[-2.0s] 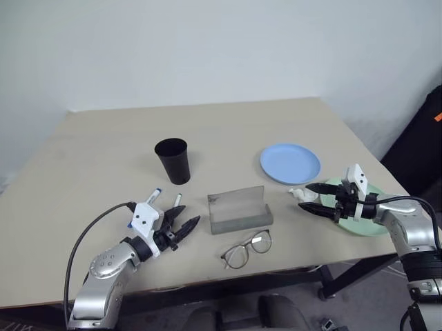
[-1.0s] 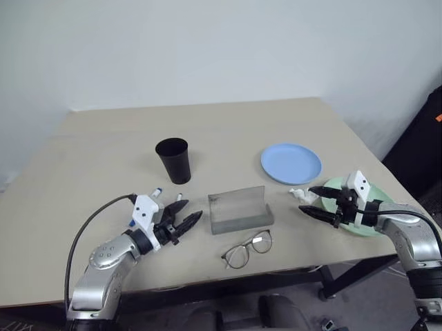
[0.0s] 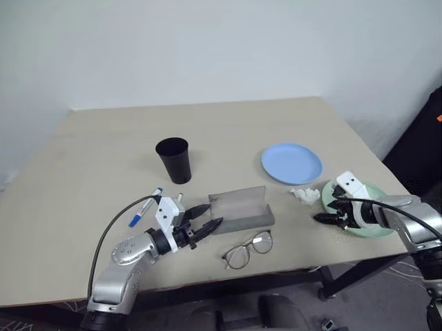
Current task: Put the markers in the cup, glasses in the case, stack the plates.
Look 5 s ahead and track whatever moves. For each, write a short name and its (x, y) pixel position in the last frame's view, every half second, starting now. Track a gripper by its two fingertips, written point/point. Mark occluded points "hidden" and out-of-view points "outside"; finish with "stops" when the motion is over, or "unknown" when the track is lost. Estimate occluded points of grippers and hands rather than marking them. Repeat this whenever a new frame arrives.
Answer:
green plate: (357, 206) (355, 199) (334, 184) (314, 168) (295, 159) (293, 160) stops
crumpled white tissue: (305, 195) (305, 195) (305, 195) (305, 195) (305, 195) (305, 195) (305, 195) (302, 185) (299, 168) (295, 160) (282, 159)
left gripper: (211, 205)/(223, 218) (213, 205)/(226, 218) (214, 203)/(227, 216) (215, 200)/(227, 213) (215, 199)/(227, 212) (216, 197)/(228, 210) (217, 197)/(229, 210) stops
right gripper: (327, 205)/(313, 217) (327, 205)/(322, 210) (312, 189)/(309, 194) (298, 173)/(296, 177) (285, 163)/(283, 168) (296, 174)/(294, 184) (307, 185)/(303, 200) (305, 183)/(302, 192) (304, 172)/(301, 177) (303, 159)/(295, 169) (304, 150)/(294, 165)

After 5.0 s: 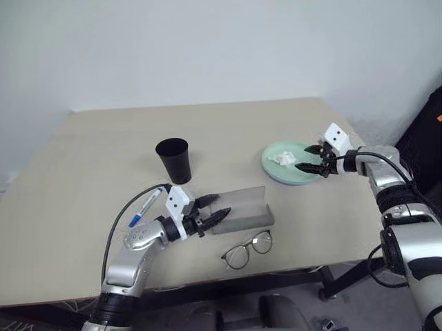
eyeglasses: (247, 249) (247, 249) (247, 249) (247, 249) (247, 249) (250, 246) (255, 233) (250, 195) (244, 206) (242, 215) (241, 216)
left gripper: (219, 195)/(231, 208) (237, 209)/(242, 227) (242, 224)/(245, 243) (245, 234)/(247, 251) (251, 242)/(252, 251) (252, 237)/(252, 245) (255, 226)/(256, 230) (250, 189)/(251, 192) (244, 200)/(244, 204) (244, 211)/(243, 215) (248, 194)/(248, 202)
right gripper: (304, 150)/(294, 165) (293, 181)/(291, 201) (287, 193)/(287, 214) (286, 193)/(282, 214) (287, 193)/(282, 214) (288, 192)/(284, 212) (290, 190)/(285, 209) (295, 187)/(289, 206) stops

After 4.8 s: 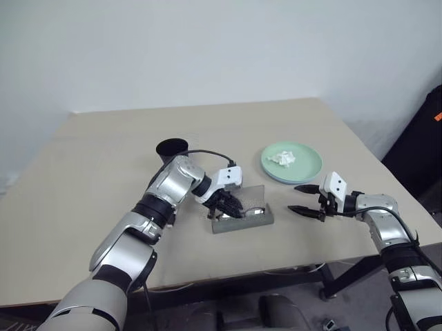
black-capped marker: (175, 210) (175, 210) (175, 210) (175, 210) (175, 210) (175, 210) (175, 210) (175, 210) (175, 210) (193, 195) (207, 157)
left gripper: (243, 209)/(242, 217) (256, 172)/(258, 180) (234, 171)/(235, 174) (234, 190)/(235, 194) (233, 210)/(234, 213) (212, 198)/(218, 202) (182, 193)/(194, 198) (169, 198)/(182, 202) (172, 200)/(180, 203) (195, 188)/(200, 190) (204, 145)/(211, 148)
right gripper: (294, 188)/(287, 207) (293, 188)/(287, 207) (292, 185)/(287, 205) (291, 183)/(285, 203) (290, 180)/(284, 200) (289, 181)/(283, 201) (286, 183)/(281, 202) (284, 185)/(279, 205) (286, 185)/(281, 205) (287, 183)/(281, 202) (287, 181)/(282, 200)

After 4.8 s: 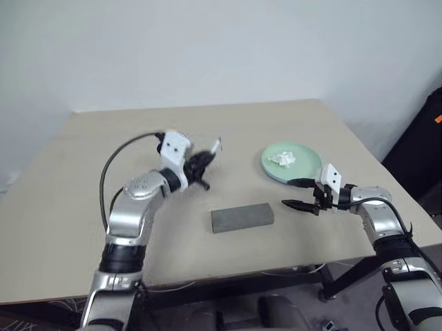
black-capped marker: (207, 157) hidden hidden hidden hidden (180, 164) (180, 164) (180, 164) (180, 164) hidden (180, 164)
blue-capped marker: hidden hidden hidden hidden (145, 207) (145, 207) (145, 207) (154, 204) (171, 187) (189, 127) (173, 123)
left gripper: (211, 152)/(215, 154) (195, 134)/(205, 138) (178, 117)/(196, 122) (160, 109)/(181, 115) (135, 119)/(158, 126) (131, 166)/(151, 175) (141, 195)/(156, 202) (160, 193)/(166, 197) (177, 174)/(182, 178) (191, 111)/(198, 113) (171, 105)/(180, 107)
right gripper: (287, 182)/(281, 201) (288, 178)/(282, 197) (290, 175)/(283, 193) (290, 174)/(283, 192) (288, 176)/(282, 194) stops

